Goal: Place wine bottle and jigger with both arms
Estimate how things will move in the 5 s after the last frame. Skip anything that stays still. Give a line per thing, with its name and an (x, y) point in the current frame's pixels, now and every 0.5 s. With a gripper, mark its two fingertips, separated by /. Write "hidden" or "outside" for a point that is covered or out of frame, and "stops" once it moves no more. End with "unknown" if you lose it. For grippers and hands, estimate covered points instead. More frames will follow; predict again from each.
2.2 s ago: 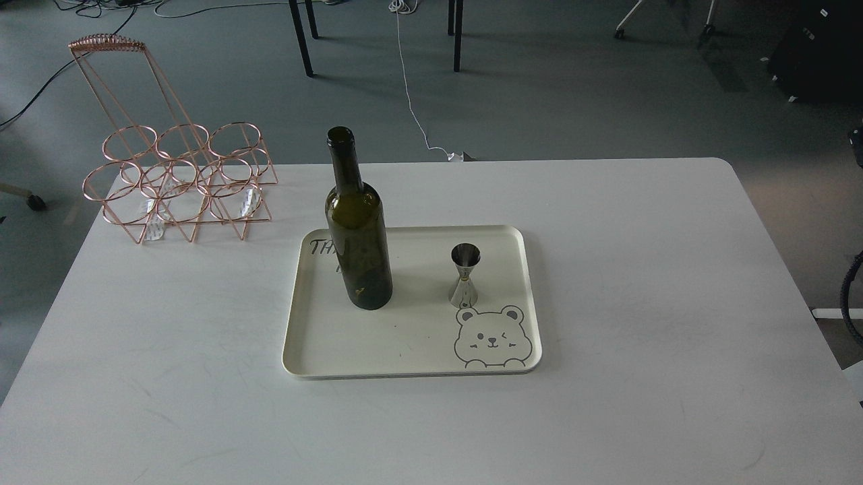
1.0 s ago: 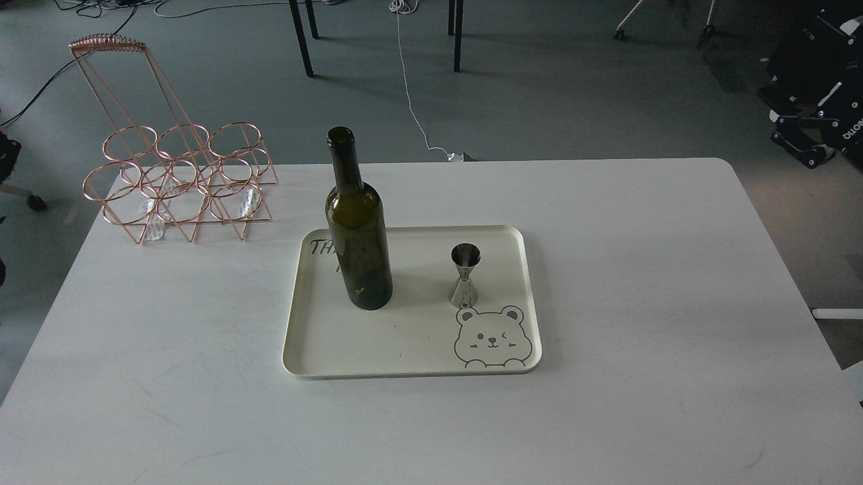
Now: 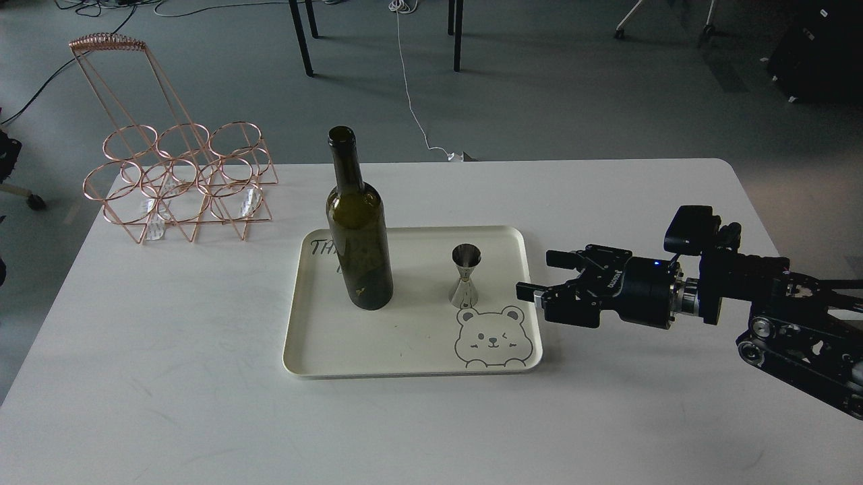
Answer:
steel jigger: (464, 275) (464, 275) (464, 275) (464, 275) (464, 275) (460, 277) (481, 255) (549, 219) (653, 207) (685, 226) (668, 244)
robot's right gripper: (519, 282)/(547, 255) (489, 288)/(517, 260) (463, 279)/(489, 252) (452, 283)/(474, 261) (450, 284)/(466, 265) (447, 272)/(453, 266) (439, 265)/(444, 259) (546, 198)/(551, 192) (658, 192)/(664, 189) (672, 219)/(681, 216) (653, 233)/(667, 229)

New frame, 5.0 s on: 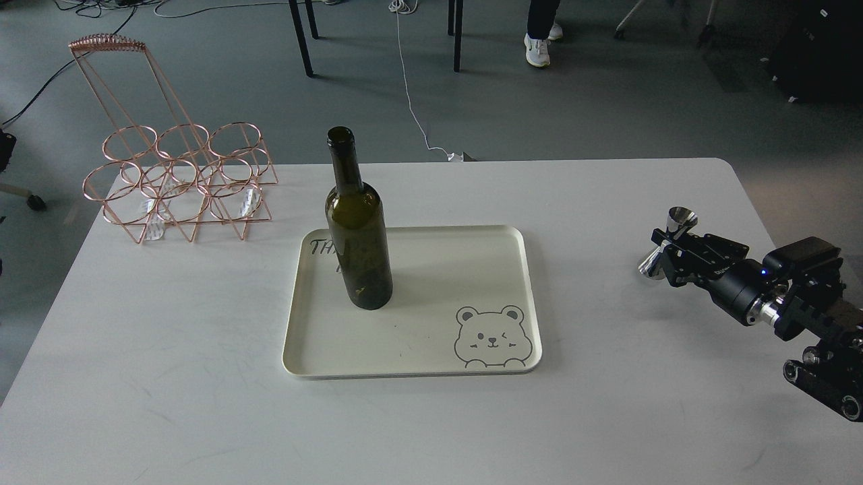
robot's left gripper: outside outside outside outside outside outside (100, 17)/(82, 55) (275, 135)/(234, 108) (343, 185)/(307, 146) (349, 171)/(317, 142) (353, 161)/(331, 143)
robot's right gripper: (653, 233)/(667, 229) (647, 240)/(667, 234) (644, 246)/(685, 234) (694, 174)/(738, 165) outside/(795, 11) outside/(797, 23) outside/(827, 45) outside/(844, 44) outside/(848, 39) outside/(851, 34) outside/(852, 34)

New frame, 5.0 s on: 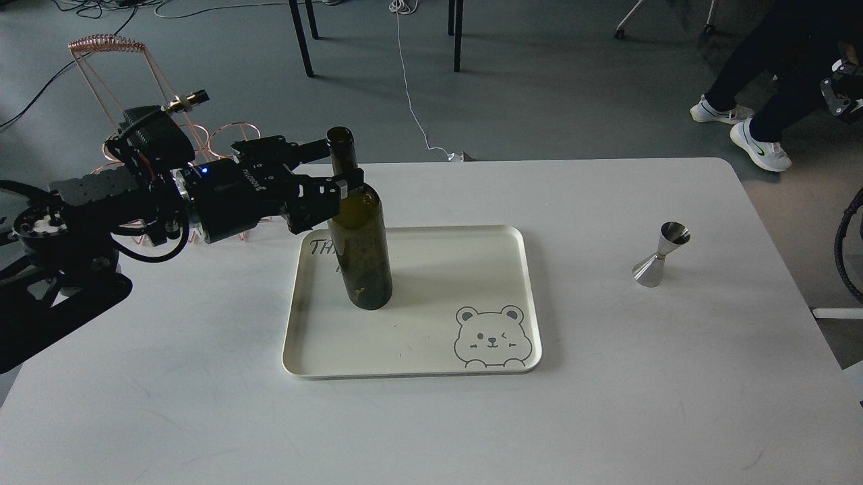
dark green wine bottle: (357, 228) (354, 213) (310, 137) (228, 73) (188, 78) (185, 95) (189, 101) (191, 112) (207, 129) (211, 146) (212, 152)
robot's left gripper: (353, 160)/(332, 143) (345, 151)/(335, 142) (302, 44)/(292, 37) outside outside outside outside (157, 19)/(145, 15) (184, 50)/(163, 43) (192, 54)/(153, 41) outside
robot's right gripper: outside/(852, 34) outside/(852, 35) outside/(859, 32) outside/(859, 31) outside/(860, 30) outside/(862, 26) stops

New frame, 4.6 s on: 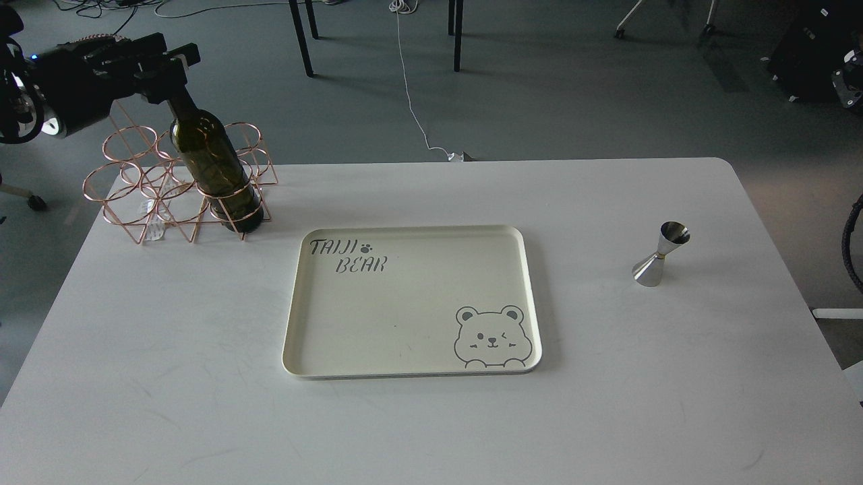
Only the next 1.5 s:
robot's left gripper: (189, 43)/(139, 30) outside outside outside

